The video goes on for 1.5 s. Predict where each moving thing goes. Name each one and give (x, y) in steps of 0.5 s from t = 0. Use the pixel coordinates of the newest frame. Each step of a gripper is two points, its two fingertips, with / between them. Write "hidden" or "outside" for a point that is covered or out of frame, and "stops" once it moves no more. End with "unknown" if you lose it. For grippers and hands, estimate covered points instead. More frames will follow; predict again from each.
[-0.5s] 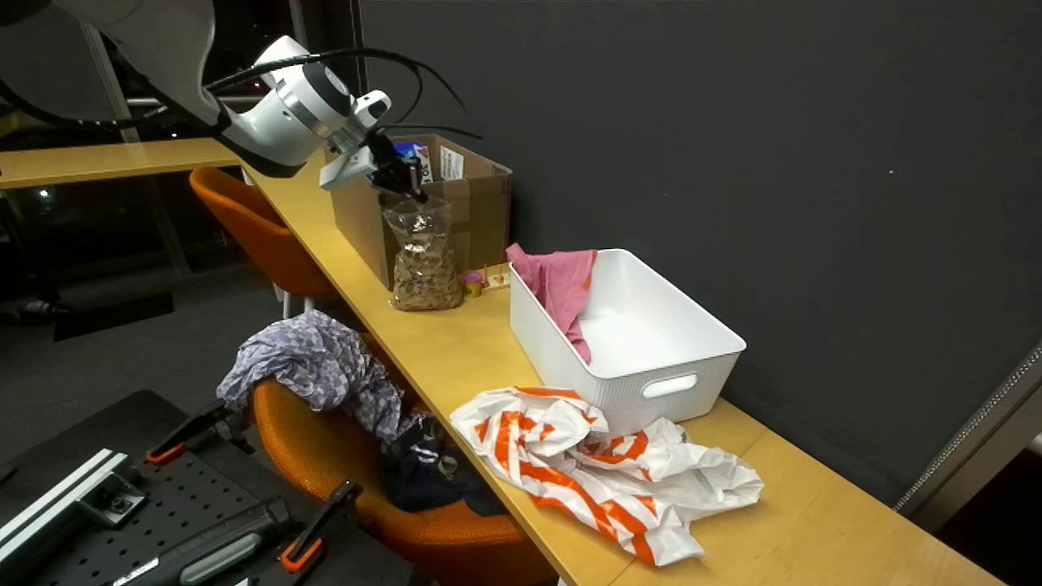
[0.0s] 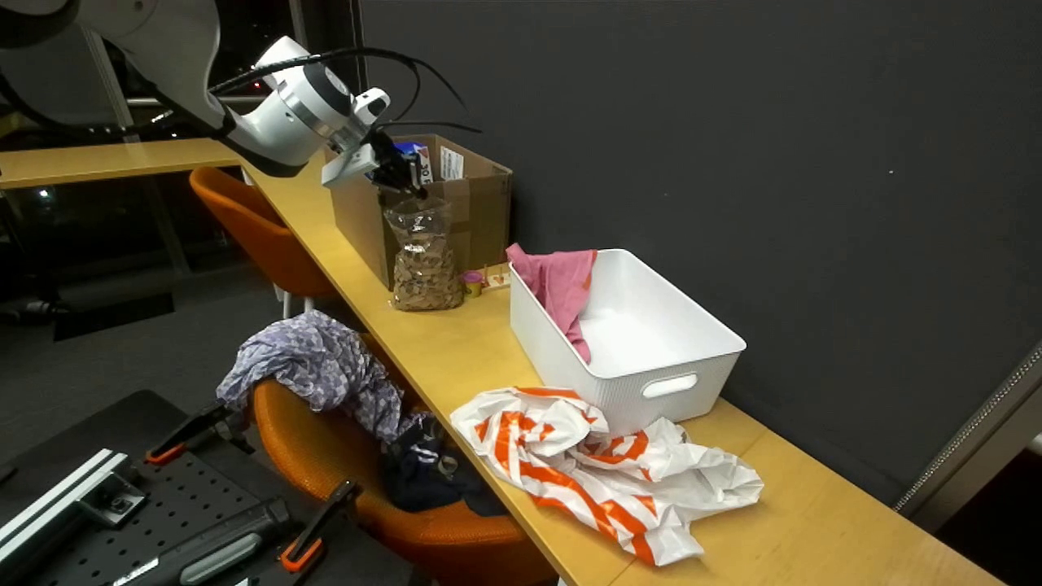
gripper: (424, 194)/(424, 194) (428, 198)/(420, 202) (419, 181)/(396, 189) (403, 166)/(378, 177)

